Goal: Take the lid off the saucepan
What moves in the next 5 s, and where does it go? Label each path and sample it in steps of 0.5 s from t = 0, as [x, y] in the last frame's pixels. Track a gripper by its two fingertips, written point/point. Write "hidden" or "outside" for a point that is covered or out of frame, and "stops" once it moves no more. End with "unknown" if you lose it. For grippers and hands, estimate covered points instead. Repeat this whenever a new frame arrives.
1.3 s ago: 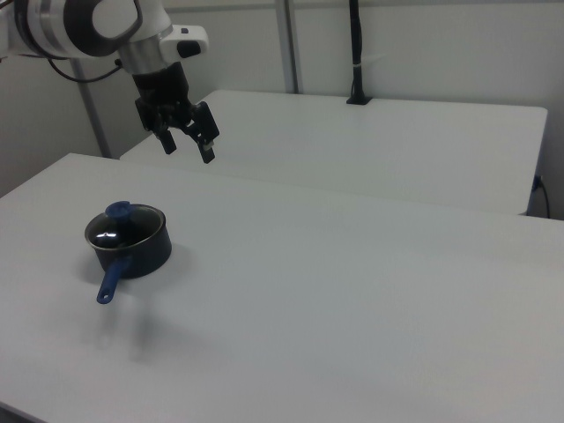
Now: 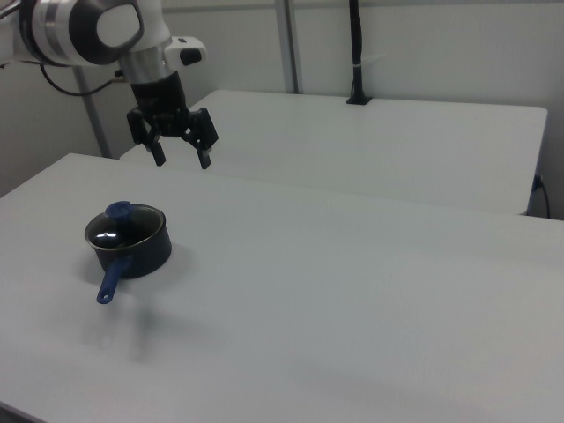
glass lid with blue knob: [125, 226] [125, 226] [125, 226] [123, 223] [121, 221] [134, 226] [169, 242] [204, 258] [224, 288] [236, 315] [236, 315]
gripper: [206, 167]/[165, 165] [162, 182]/[125, 178] [123, 207]/[100, 196] [127, 216]/[113, 200] [128, 220]/[117, 208] [127, 210]/[118, 201] [155, 199]/[138, 195] [212, 242]/[189, 239] [245, 298]/[224, 293] [253, 307]/[222, 298] [253, 246]/[226, 229]

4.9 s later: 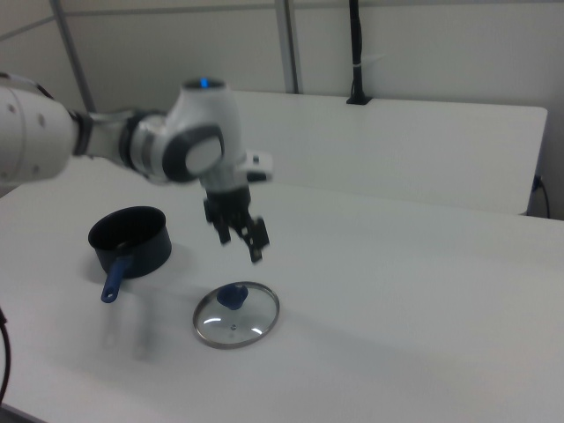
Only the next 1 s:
gripper: [258, 264]/[229, 247] [212, 187]/[184, 171] [222, 171]/[182, 162]

